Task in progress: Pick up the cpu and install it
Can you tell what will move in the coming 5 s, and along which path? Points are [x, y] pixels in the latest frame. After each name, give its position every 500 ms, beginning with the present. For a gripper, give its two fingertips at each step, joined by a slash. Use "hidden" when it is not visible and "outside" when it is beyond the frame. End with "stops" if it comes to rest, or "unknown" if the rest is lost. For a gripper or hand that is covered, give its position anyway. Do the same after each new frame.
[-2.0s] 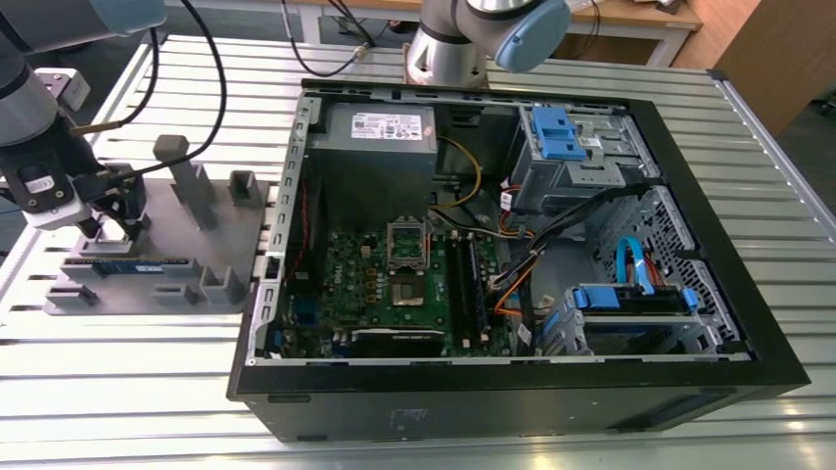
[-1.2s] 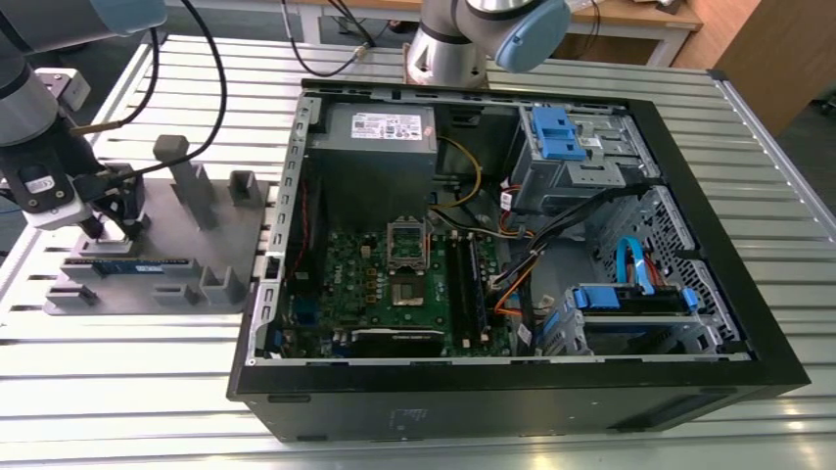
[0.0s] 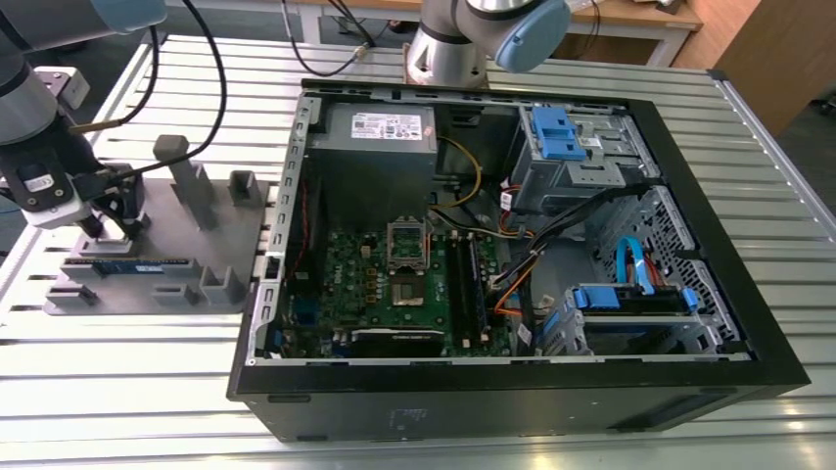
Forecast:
square silver CPU chip: [112, 231] [111, 228] [110, 227] [110, 226] [110, 226] [109, 225] [107, 223] [104, 222] [103, 221] [101, 218] [99, 213]
gripper: [143, 243]/[112, 244] [141, 240]/[110, 241] [140, 239]/[110, 240] [140, 239]/[109, 240] [140, 239]/[109, 240] [140, 238]/[108, 239] [138, 236]/[107, 237] [137, 235]/[105, 236] [135, 233]/[104, 234] [134, 231]/[102, 232] [129, 225]/[97, 226]

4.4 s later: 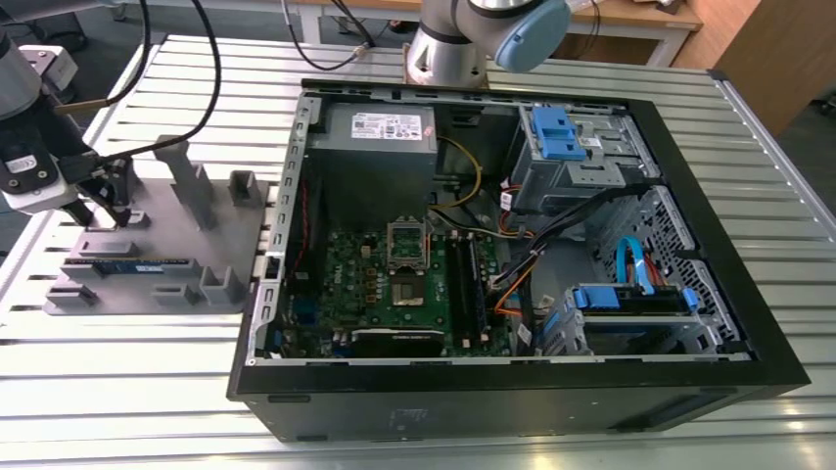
square silver CPU chip: [102, 219] [99, 214] [98, 211] [97, 211] [94, 209] [89, 203] [82, 195] [80, 191] [80, 191] [80, 191] [73, 183]
gripper: [135, 232]/[103, 233] [129, 225]/[97, 226] [129, 225]/[97, 226] [128, 224]/[96, 225] [126, 222]/[93, 223] [121, 215]/[87, 216] [114, 207]/[80, 208] [113, 205]/[78, 206] [113, 205]/[78, 206] [112, 205]/[77, 205] [107, 198]/[72, 199]

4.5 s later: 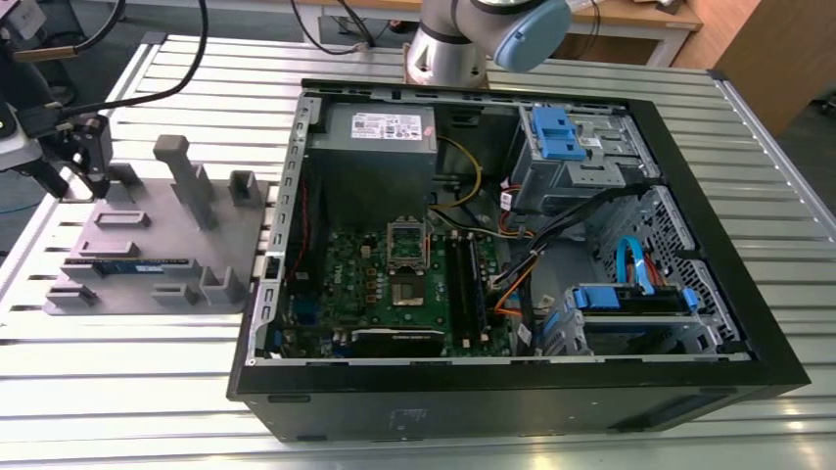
square silver CPU chip: [80, 191] [73, 183] [67, 175] [60, 167] [56, 161] [51, 154] [48, 149] [55, 150] [48, 140] [44, 133] [38, 125]
gripper: [112, 205]/[77, 205] [107, 198]/[72, 199] [101, 190]/[65, 191] [93, 179]/[56, 180] [85, 169]/[47, 170] [84, 167]/[45, 168] [84, 167]/[46, 167] [91, 167]/[53, 167] [85, 158]/[46, 159] [78, 147]/[38, 148] [76, 144]/[36, 145]

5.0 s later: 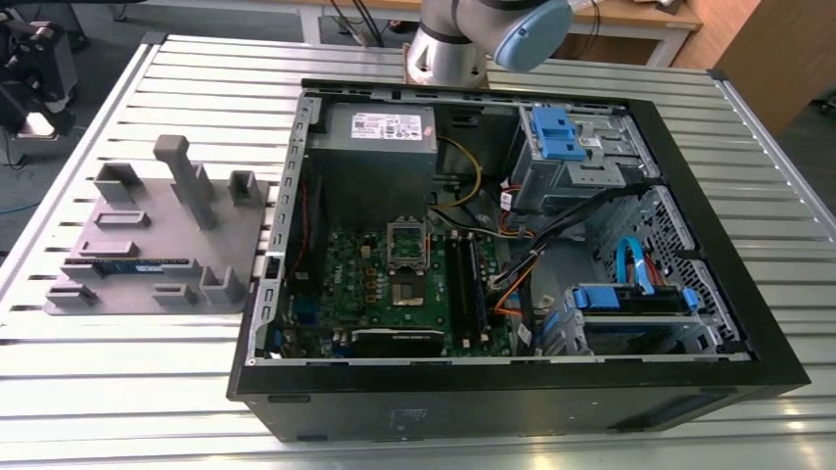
square silver CPU chip: [38, 125] [50, 126] [63, 126] [75, 126] [88, 127] [92, 124] [94, 121] [96, 119] [98, 118] [104, 117] [115, 119]
gripper: [76, 144]/[36, 145] [82, 144]/[42, 145] [94, 144]/[54, 145] [107, 144]/[67, 145] [123, 145]/[83, 145] [131, 145]/[91, 145] [128, 138]/[88, 139] [126, 135]/[85, 136] [128, 135]/[87, 135] [139, 135]/[98, 136] [151, 135]/[111, 136]

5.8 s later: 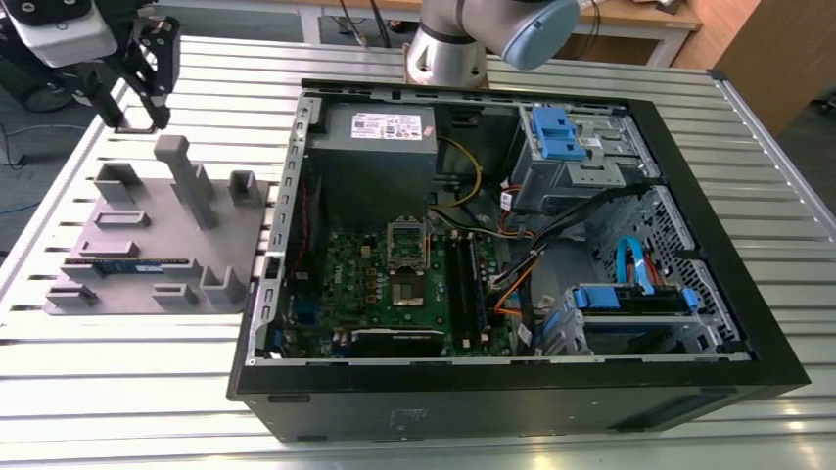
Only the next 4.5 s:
square silver CPU chip: [136, 120] [147, 120] [159, 121] [171, 121] [182, 122] [193, 122] [203, 123] [214, 123] [225, 124] [249, 124]
gripper: [172, 136]/[132, 136] [183, 136]/[144, 136] [195, 136]/[155, 136] [205, 136]/[165, 137] [214, 136]/[174, 137] [223, 136]/[184, 137] [233, 136]/[194, 137] [243, 136]/[204, 137] [258, 137]/[219, 137] [278, 137]/[239, 137]

